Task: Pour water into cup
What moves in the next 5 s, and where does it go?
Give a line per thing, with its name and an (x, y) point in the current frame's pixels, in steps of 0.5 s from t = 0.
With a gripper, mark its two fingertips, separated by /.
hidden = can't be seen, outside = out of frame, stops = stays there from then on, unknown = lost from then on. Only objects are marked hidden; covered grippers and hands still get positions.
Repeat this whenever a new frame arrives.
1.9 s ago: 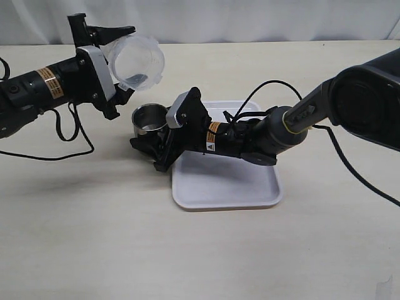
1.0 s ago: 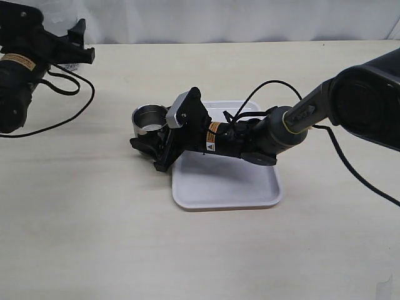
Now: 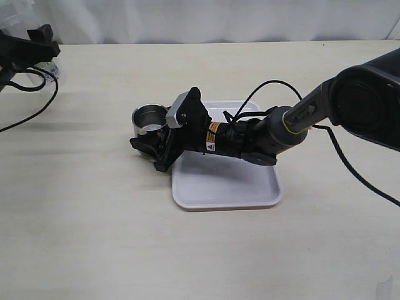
clear plastic tumbler with blue label: (29, 41) (33, 43) (42, 48) (50, 52) stops
robot's left gripper: (10, 29)/(49, 25) (18, 31)/(57, 32) (29, 33)/(66, 35) (37, 36)/(73, 39) (38, 37)/(73, 41) (38, 38)/(73, 41) (38, 38)/(73, 41) (38, 38)/(74, 41) (32, 40)/(80, 44) (33, 42)/(80, 43) (33, 44)/(80, 44)

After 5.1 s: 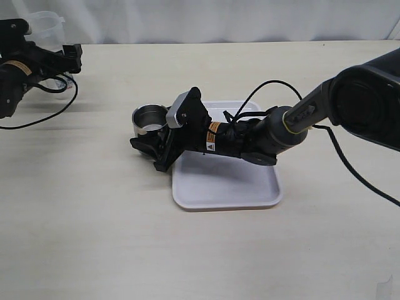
robot's left gripper: (34, 46)/(80, 45) (36, 48)/(82, 48) (38, 50)/(83, 49) (34, 46)/(81, 45) (28, 44)/(77, 45) (14, 35)/(67, 36) outside outside outside stops

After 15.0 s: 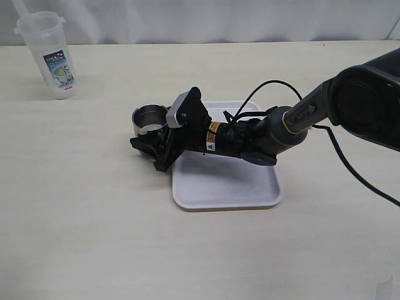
stainless steel cup: (151, 129) (151, 128) (155, 123) (154, 97) (191, 87) (224, 99) (224, 116) (224, 118) (225, 120) stops
robot's right gripper: (130, 141)/(148, 116) (130, 141)/(148, 116) (133, 133)/(152, 110) (129, 101)/(151, 78) (168, 94)/(190, 72) (201, 105)/(222, 84) (201, 121)/(221, 99) (201, 125)/(220, 103) (201, 125)/(221, 103) (199, 123)/(221, 99) (196, 121)/(224, 89)

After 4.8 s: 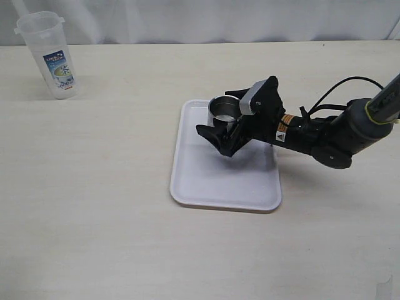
robot's right gripper: (196, 126)/(223, 96) (195, 97)/(225, 62) (190, 54)/(222, 9) outside outside (331, 5)/outside (361, 81)/outside (362, 84)/outside (363, 85)/outside outside outside

